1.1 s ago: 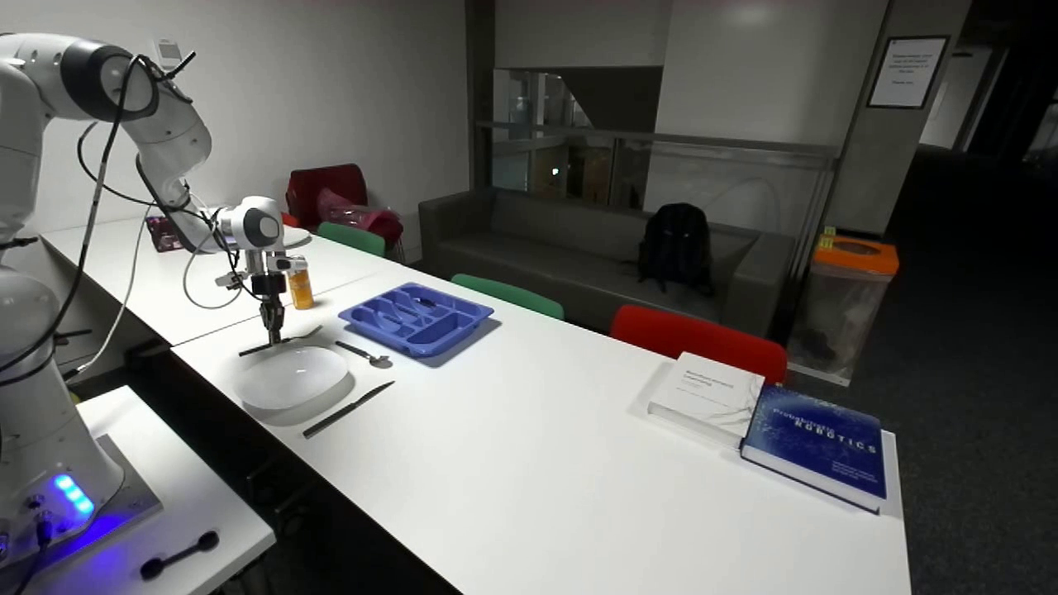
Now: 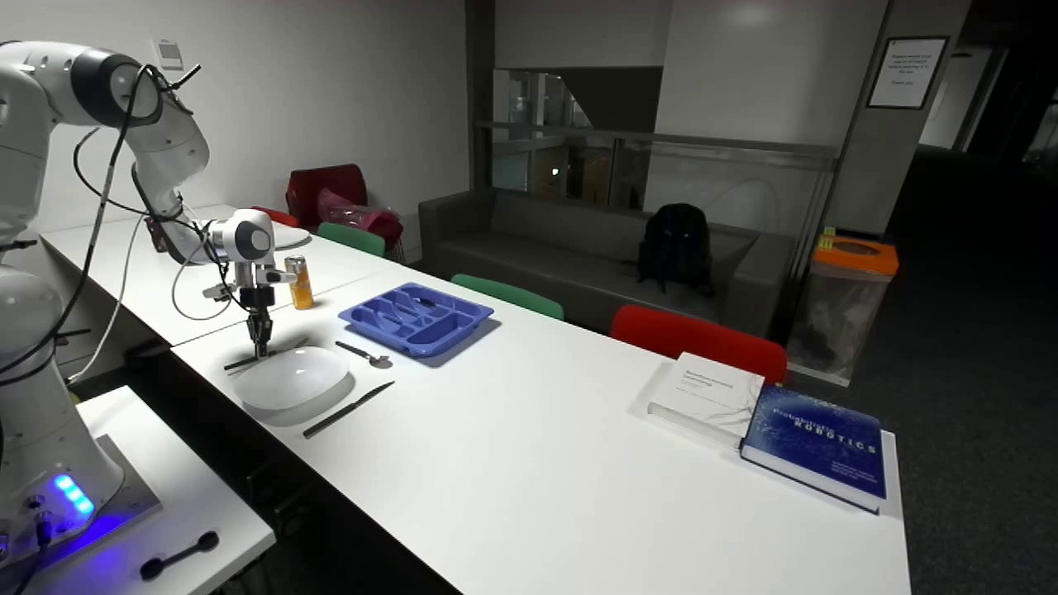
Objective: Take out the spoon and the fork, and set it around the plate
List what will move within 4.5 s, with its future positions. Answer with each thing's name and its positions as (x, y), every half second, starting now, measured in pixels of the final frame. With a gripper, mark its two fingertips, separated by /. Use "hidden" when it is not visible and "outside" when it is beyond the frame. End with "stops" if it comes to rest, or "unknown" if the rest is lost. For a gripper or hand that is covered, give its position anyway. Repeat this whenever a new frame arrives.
gripper: (264, 358)/(263, 358) (264, 361)/(262, 360) (267, 363)/(262, 362) (271, 362)/(259, 359) (268, 353)/(254, 351) (248, 334)/(237, 329) (225, 306)/(228, 295) (230, 297)/(247, 281) stops

